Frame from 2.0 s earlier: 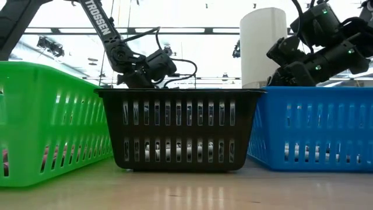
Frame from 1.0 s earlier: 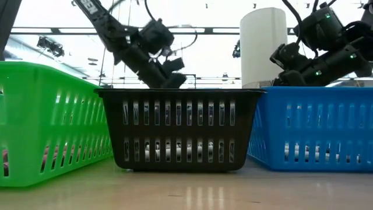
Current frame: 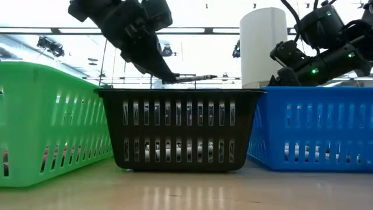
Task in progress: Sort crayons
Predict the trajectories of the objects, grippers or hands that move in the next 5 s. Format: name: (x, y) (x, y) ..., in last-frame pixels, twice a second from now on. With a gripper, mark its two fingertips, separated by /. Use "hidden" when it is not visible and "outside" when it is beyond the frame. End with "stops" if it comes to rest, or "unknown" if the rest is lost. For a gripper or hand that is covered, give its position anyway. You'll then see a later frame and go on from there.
white pen with dark tip: (190, 79) (220, 76) (251, 74) (281, 72) hidden hidden hidden hidden hidden hidden hidden
robot's left gripper: (174, 81)/(174, 80) (167, 75)/(166, 74) (193, 78)/(193, 77) (257, 76)/(256, 76) (266, 90)/(265, 91) (264, 92)/(259, 96) (261, 93)/(256, 98) (241, 93)/(238, 97) (213, 111)/(211, 114) (201, 115)/(200, 116) (200, 120)/(199, 121)
robot's right gripper: (248, 101)/(249, 101) (249, 102)/(250, 102) (249, 102)/(250, 102) (250, 104)/(250, 104) (250, 104)/(251, 104) (250, 104)/(251, 104) (250, 104)/(251, 104) (250, 104)/(250, 104) (250, 104)/(251, 104) (252, 103)/(252, 103) (260, 104)/(260, 103)

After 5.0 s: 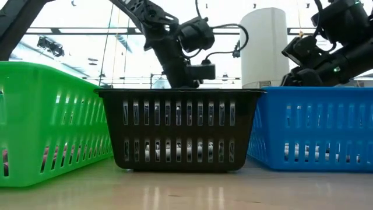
robot's left gripper: (200, 120)/(199, 121) (192, 121)/(192, 122) (184, 122)/(187, 125) (181, 123)/(184, 126) (177, 132)/(181, 134) (176, 133)/(181, 135) (180, 120)/(186, 121) (183, 127)/(189, 127) (184, 128)/(191, 128) (176, 138)/(182, 139) (173, 142)/(175, 143)

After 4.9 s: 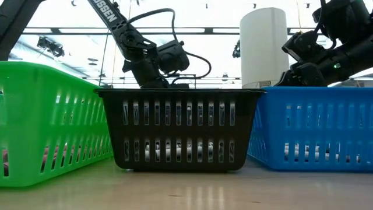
robot's left gripper: (174, 141)/(177, 142) (169, 136)/(169, 136) (212, 93)/(212, 93) (241, 97)/(241, 97) (268, 97)/(267, 97) (261, 95)/(255, 104) (240, 95)/(236, 101) (230, 91)/(228, 94) (216, 101)/(218, 103) (224, 119)/(229, 121) (223, 121)/(230, 122)
robot's right gripper: (258, 100)/(258, 99) (258, 100)/(258, 99) (258, 100)/(259, 99) (256, 96)/(257, 95) (255, 94)/(256, 94) (256, 95)/(256, 95) (256, 96)/(257, 95) (257, 97)/(258, 96) (258, 96)/(258, 95) (261, 95)/(262, 93) (264, 92)/(264, 91)

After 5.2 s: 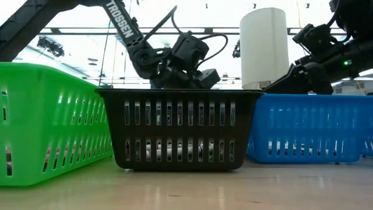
grey and black pen: hidden hidden hidden hidden hidden (233, 81) (242, 76) (257, 68) (291, 74) hidden hidden
robot's left gripper: (219, 117)/(226, 119) (209, 128)/(216, 129) (203, 140)/(210, 142) (206, 144)/(207, 144) (210, 115)/(210, 115) (232, 88)/(232, 88) (250, 60)/(250, 60) (264, 58)/(264, 57) (298, 65)/(298, 65) (291, 110)/(288, 113) (270, 87)/(266, 92)

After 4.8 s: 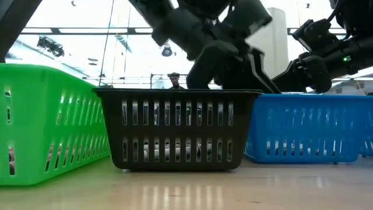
robot's left gripper: (284, 102)/(281, 107) (242, 82)/(240, 84) (227, 98)/(227, 100) (209, 95)/(208, 96) (197, 99)/(196, 100) (194, 102)/(195, 102) (195, 101)/(197, 100) (193, 99)/(195, 98) (177, 89)/(178, 87) (170, 76)/(172, 73) (171, 75)/(172, 72)
robot's right gripper: (262, 88)/(262, 87) (263, 89)/(263, 88) (265, 92)/(265, 91) (251, 97)/(252, 97) (241, 94)/(242, 94) (224, 83)/(226, 83) (221, 84)/(223, 85) (218, 97)/(219, 98) (195, 101)/(197, 101) (195, 103)/(197, 103) (195, 108)/(199, 108)

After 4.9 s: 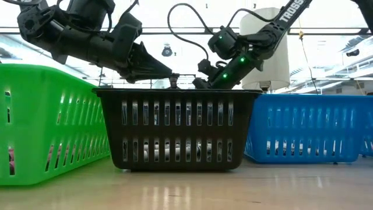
robot's right gripper: (194, 108)/(197, 108) (199, 111)/(207, 112) (212, 126)/(219, 125) (235, 132)/(240, 129) (244, 136)/(248, 133) (245, 138)/(247, 136) (247, 138)/(247, 138) (245, 123)/(245, 123) (245, 123)/(247, 121) (252, 133)/(255, 132) (255, 139)/(257, 138)

